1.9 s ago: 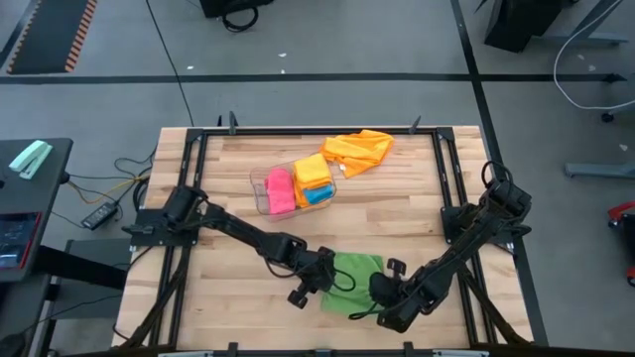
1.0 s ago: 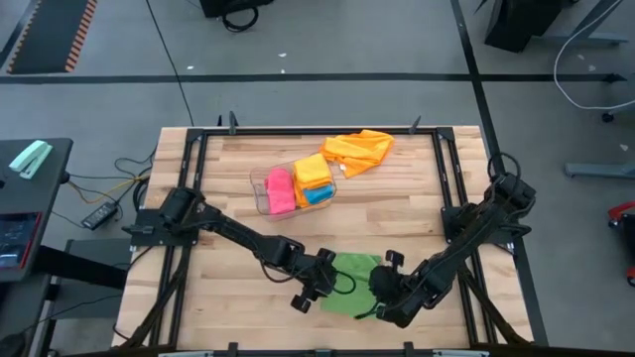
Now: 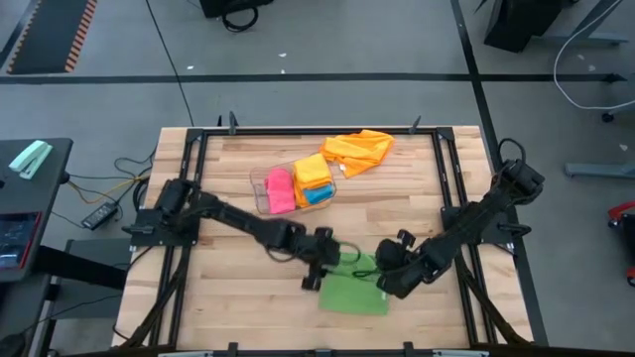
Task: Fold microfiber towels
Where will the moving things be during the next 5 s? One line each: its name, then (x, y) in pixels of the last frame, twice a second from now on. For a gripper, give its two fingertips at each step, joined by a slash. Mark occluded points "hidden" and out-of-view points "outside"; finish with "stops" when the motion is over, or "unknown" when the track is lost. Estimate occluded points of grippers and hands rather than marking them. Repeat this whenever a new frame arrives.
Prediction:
robot's left gripper: (334, 267)/(332, 277) (332, 251)/(331, 264) (330, 259)/(329, 261) (332, 248)/(331, 248) (330, 253)/(330, 255) (333, 277)/(332, 279) (328, 291)/(327, 294) (331, 292)/(329, 298) (336, 282)/(333, 292) (337, 277)/(334, 284) (329, 270)/(327, 275)
robot's right gripper: (377, 264)/(381, 255) (376, 263)/(381, 252) (376, 258)/(377, 256) (377, 250)/(377, 250) (374, 255)/(374, 255) (376, 279)/(376, 278) (377, 296)/(377, 295) (381, 301)/(380, 295) (380, 301)/(380, 292) (373, 297)/(373, 285) (351, 292)/(353, 280)

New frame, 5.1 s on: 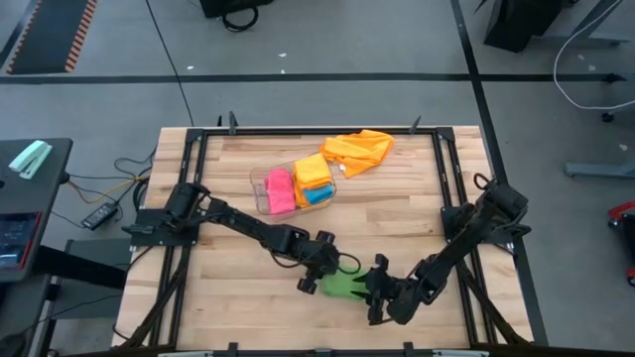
robot's left gripper: (331, 268)/(329, 273) (325, 288)/(318, 294) (328, 283)/(321, 289) (324, 279)/(323, 279) (325, 273)/(324, 274) (323, 272)/(321, 274) (323, 270)/(317, 278) (337, 270)/(333, 281) (326, 267)/(322, 279) stops
robot's right gripper: (351, 291)/(353, 280) (358, 286)/(360, 275) (358, 286)/(361, 274) (358, 286)/(361, 274) (358, 286)/(361, 274) (348, 282)/(351, 271) (340, 285)/(343, 275) (341, 286)/(344, 275) (349, 288)/(352, 277) (380, 308)/(382, 297) (376, 305)/(375, 292)

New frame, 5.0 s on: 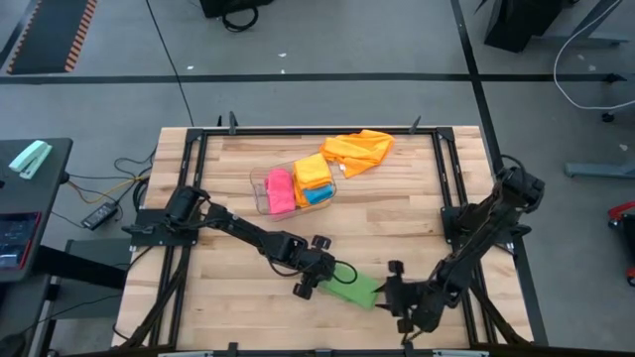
green microfiber towel: (350, 285) (350, 285) (350, 286) (349, 287) (349, 289) (350, 294) (349, 296) (349, 297) (346, 294) (340, 288) (335, 281)
robot's left gripper: (327, 268)/(323, 279) (326, 267)/(322, 278) (326, 265)/(322, 275) (326, 264)/(322, 274) (335, 276)/(330, 289) (346, 293)/(344, 303) (341, 304)/(340, 309) (329, 297)/(329, 300) (325, 285)/(325, 286) (323, 279)/(323, 280) (323, 279)/(323, 280)
robot's right gripper: (376, 305)/(375, 292) (378, 299)/(372, 290) (373, 297)/(366, 290) (368, 297)/(367, 296) (368, 304)/(368, 304) (362, 310)/(362, 310) (362, 313)/(362, 312) (368, 317)/(367, 317) (359, 311)/(359, 310) (353, 309)/(353, 309) (337, 290)/(337, 289)

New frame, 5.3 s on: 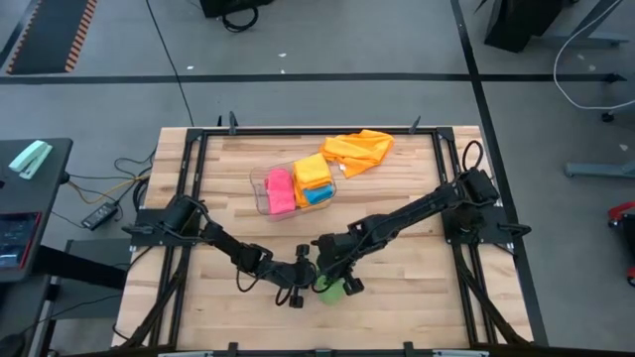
green microfiber towel: (332, 278) (336, 284) (340, 291) (343, 297) (343, 298) (341, 298) (340, 298) (340, 298) (337, 297) (332, 297) (329, 296)
robot's left gripper: (323, 279)/(323, 280) (323, 279)/(323, 280) (322, 279)/(322, 280) (322, 281)/(321, 283) (321, 284)/(321, 287) (318, 285)/(310, 297) (319, 278)/(311, 287) (319, 277)/(311, 284) (315, 279)/(314, 280) (310, 280)/(309, 281) (306, 278)/(306, 279)
robot's right gripper: (328, 279)/(328, 278) (327, 275)/(326, 271) (332, 259)/(329, 250) (345, 298)/(342, 289) (350, 304)/(347, 295) (346, 299)/(344, 290) (343, 296)/(342, 287) (342, 297)/(341, 288) (336, 298)/(335, 289) (328, 296)/(327, 283) (331, 308)/(329, 293)

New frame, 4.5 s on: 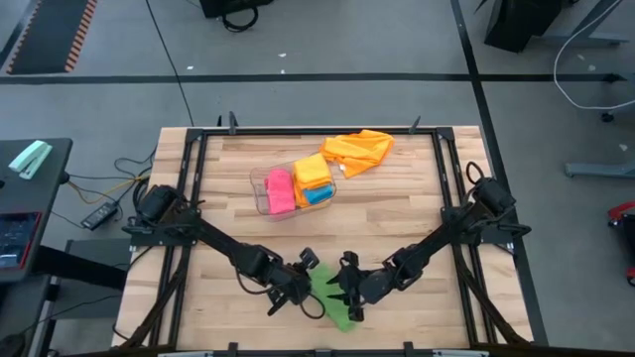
green microfiber towel: (332, 297) (329, 296) (329, 292) (328, 288) (327, 284) (326, 287) (324, 281) (323, 281) (317, 283) (314, 292) (317, 293)
robot's left gripper: (310, 280)/(309, 281) (306, 278)/(306, 279) (307, 274)/(307, 274) (308, 271)/(307, 271) (310, 263)/(309, 264) (308, 268)/(308, 269) (310, 262)/(310, 262) (304, 266)/(303, 267) (292, 269)/(291, 270) (287, 297)/(282, 302) (296, 287)/(290, 299)
robot's right gripper: (328, 296)/(327, 283) (331, 308)/(329, 293) (329, 285)/(330, 272) (326, 272)/(324, 260) (324, 269)/(321, 257) (329, 277)/(325, 264) (329, 275)/(324, 263) (332, 284)/(326, 266) (333, 291)/(329, 272) (347, 297)/(343, 278) (340, 315)/(335, 294)

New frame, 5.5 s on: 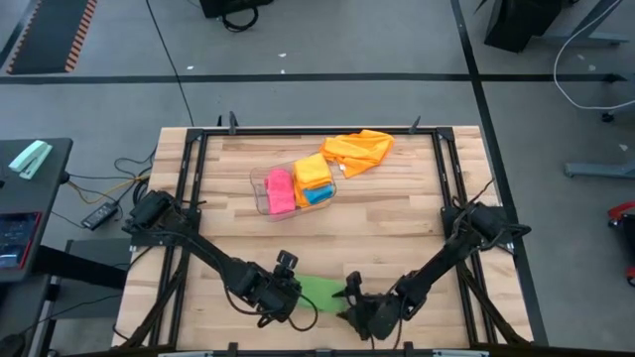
green microfiber towel: (319, 295) (328, 279) (328, 280) (330, 282) (332, 285) (333, 287) (333, 288) (334, 289) (334, 290) stops
robot's left gripper: (294, 279)/(291, 287) (303, 286)/(299, 293) (299, 282)/(296, 289) (318, 301)/(315, 306) (322, 306)/(320, 309) (319, 307)/(317, 310) (318, 308)/(317, 310) (329, 301)/(328, 303) (329, 293)/(329, 294) (326, 294)/(325, 295) (322, 295)/(321, 295)
robot's right gripper: (337, 314)/(332, 296) (356, 252)/(354, 236) (354, 262)/(354, 244) (352, 300)/(351, 280) (346, 328)/(341, 310) (338, 324)/(332, 310) (339, 316)/(336, 309) (338, 317)/(338, 316) stops

